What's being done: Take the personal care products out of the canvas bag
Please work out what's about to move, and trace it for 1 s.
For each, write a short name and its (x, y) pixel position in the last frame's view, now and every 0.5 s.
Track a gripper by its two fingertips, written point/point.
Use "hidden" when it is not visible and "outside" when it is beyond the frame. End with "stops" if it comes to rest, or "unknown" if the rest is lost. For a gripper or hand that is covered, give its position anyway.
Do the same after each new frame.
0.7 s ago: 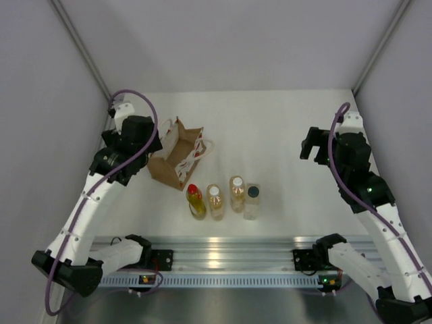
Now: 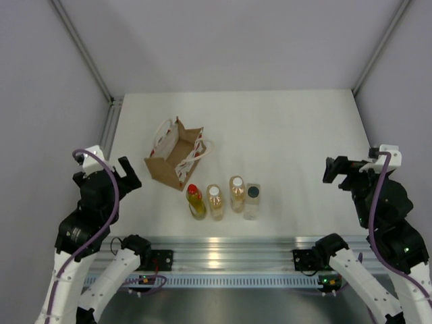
robot's left gripper: (104, 179)/(132, 169) (111, 179)/(139, 171) (114, 177)/(141, 169)

